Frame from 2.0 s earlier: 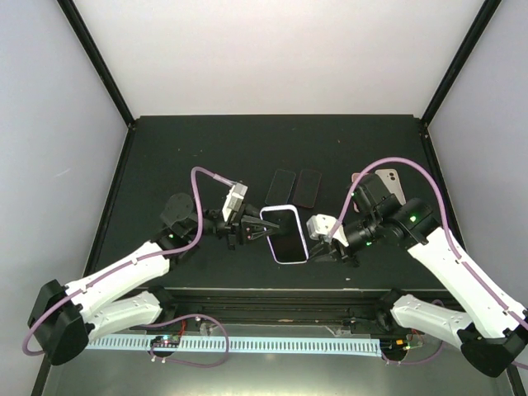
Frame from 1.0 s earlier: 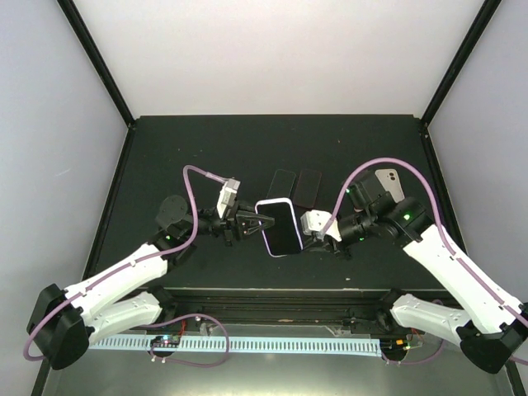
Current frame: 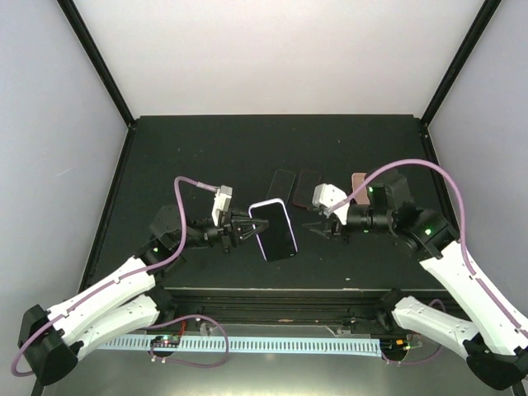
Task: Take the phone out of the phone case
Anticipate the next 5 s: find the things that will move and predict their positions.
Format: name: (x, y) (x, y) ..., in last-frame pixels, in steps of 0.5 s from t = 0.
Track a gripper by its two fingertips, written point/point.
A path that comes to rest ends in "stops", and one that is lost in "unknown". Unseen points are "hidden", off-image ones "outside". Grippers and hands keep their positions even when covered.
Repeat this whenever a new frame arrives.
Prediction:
black phone: (273, 230) (274, 230) (276, 230) (276, 229) (279, 228) (278, 226) (283, 219) (295, 217) (311, 219) (326, 223) (330, 221)
lavender phone case: (273, 229) (274, 229) (276, 229) (276, 229) (279, 227) (278, 225) (283, 218) (296, 217) (313, 220) (328, 224) (332, 222)
robot's left gripper: (267, 220)/(267, 222) (268, 220)/(268, 222) (271, 219)/(271, 221) (271, 220)/(271, 222) (273, 219)/(273, 221) (273, 220)/(273, 222) (277, 210)/(278, 213) (237, 184)/(259, 192) (278, 219)/(295, 238) (312, 227)/(326, 246) (322, 225)/(333, 241)
robot's right gripper: (305, 226)/(309, 209) (305, 256)/(304, 243) (299, 255)/(298, 243) (298, 257)/(297, 244) (297, 247)/(298, 236) (290, 234)/(291, 218) (290, 228)/(290, 227) (301, 224)/(302, 224) (316, 229)/(317, 230) (332, 230)/(333, 231) (334, 232)/(335, 233)

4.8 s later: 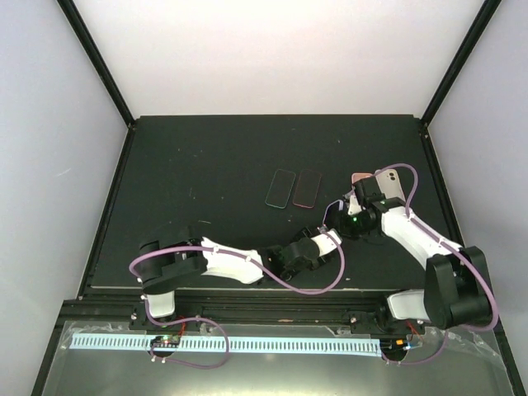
black phone: (330, 222) (330, 220) (331, 217) (332, 216) (333, 214) (327, 211) (305, 200) (272, 188) (252, 188) stops
lavender phone case: (332, 223) (332, 221) (333, 218) (335, 217) (337, 215) (346, 211) (354, 195) (356, 182) stops
robot's left gripper: (320, 226)/(332, 244) (325, 224)/(333, 237) (325, 222)/(332, 232) (325, 224)/(327, 227) (325, 222)/(326, 223) (323, 219)/(324, 221) (304, 216)/(305, 217) (259, 189)/(260, 190) (254, 192)/(255, 193) (250, 187)/(252, 193) (242, 186)/(251, 208)
robot's right gripper: (335, 232)/(336, 232) (333, 229)/(334, 230) (336, 227)/(336, 227) (334, 224)/(335, 224) (337, 223)/(338, 223) (344, 221)/(345, 221) (360, 203)/(361, 203) (361, 191)/(362, 190) stops

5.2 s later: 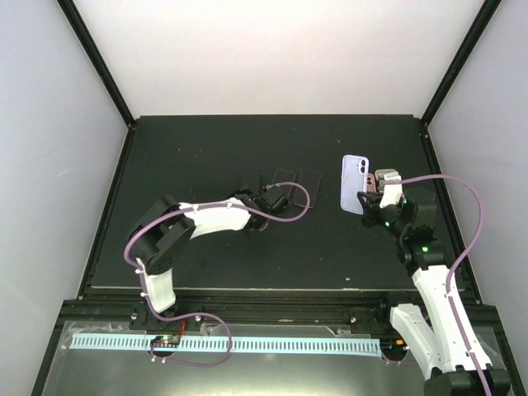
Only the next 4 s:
lavender phone case: (355, 185) (342, 185) (339, 194) stops
robot's left gripper: (238, 193)/(251, 215) (244, 180)/(271, 205) (211, 178)/(241, 195) (209, 174)/(240, 191) (211, 174)/(241, 191) (211, 174)/(241, 191) (198, 170)/(231, 185) (193, 169)/(227, 182) (193, 168)/(226, 182)
robot's right gripper: (360, 194)/(361, 193) (349, 192)/(350, 192) (345, 198)/(346, 198) (345, 194)/(348, 194) (346, 199)/(354, 201) (356, 188)/(365, 187) (363, 174)/(394, 166) (369, 172)/(402, 171) (375, 163)/(408, 164)

